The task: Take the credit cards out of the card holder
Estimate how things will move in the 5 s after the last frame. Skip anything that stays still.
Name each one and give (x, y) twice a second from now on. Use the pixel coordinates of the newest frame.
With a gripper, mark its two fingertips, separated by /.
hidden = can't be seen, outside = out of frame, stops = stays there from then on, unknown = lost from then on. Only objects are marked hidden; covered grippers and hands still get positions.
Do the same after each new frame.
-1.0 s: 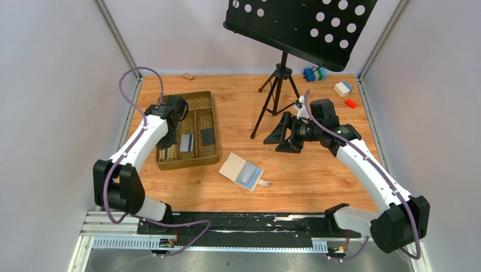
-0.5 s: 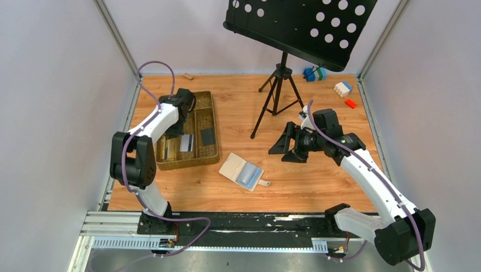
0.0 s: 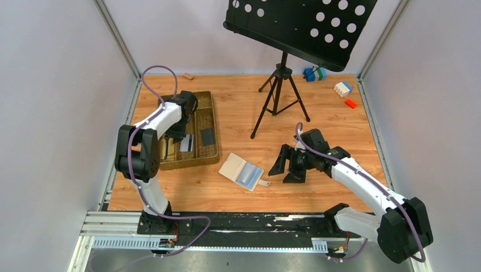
beige card holder: (242, 172) (242, 172) (242, 172) (247, 171) (249, 171) (249, 172) (248, 172) (249, 171) (249, 166) stops
robot's left gripper: (167, 141)/(172, 142) (184, 146)/(196, 146) (209, 182)/(219, 181) (230, 174)/(234, 174) (241, 175)/(244, 175) (241, 175)/(243, 175) (243, 175)/(246, 175) (232, 175)/(236, 175) (217, 173)/(221, 173) (185, 162)/(206, 161) (166, 149)/(188, 148)
robot's right gripper: (269, 174)/(282, 181) (260, 180)/(272, 185) (261, 185)/(262, 185) (260, 176)/(261, 176) (254, 172)/(255, 172) (252, 171)/(252, 172) (251, 173)/(251, 174) (255, 166)/(256, 166) (239, 159)/(255, 162) (270, 146)/(289, 147) (302, 140)/(326, 142)

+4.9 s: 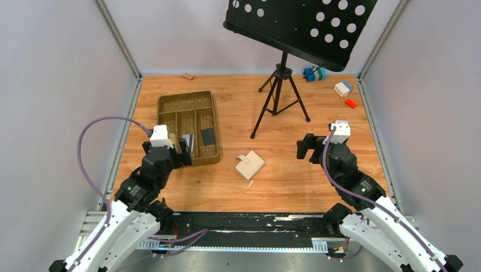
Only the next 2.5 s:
robot's left gripper: (167, 150)/(189, 148) (156, 150)/(177, 147) (156, 147)/(177, 144) (164, 135)/(184, 136) stops
robot's right gripper: (298, 142)/(321, 143) (320, 141)/(342, 145) (317, 140)/(339, 142) (314, 134)/(336, 135) stops

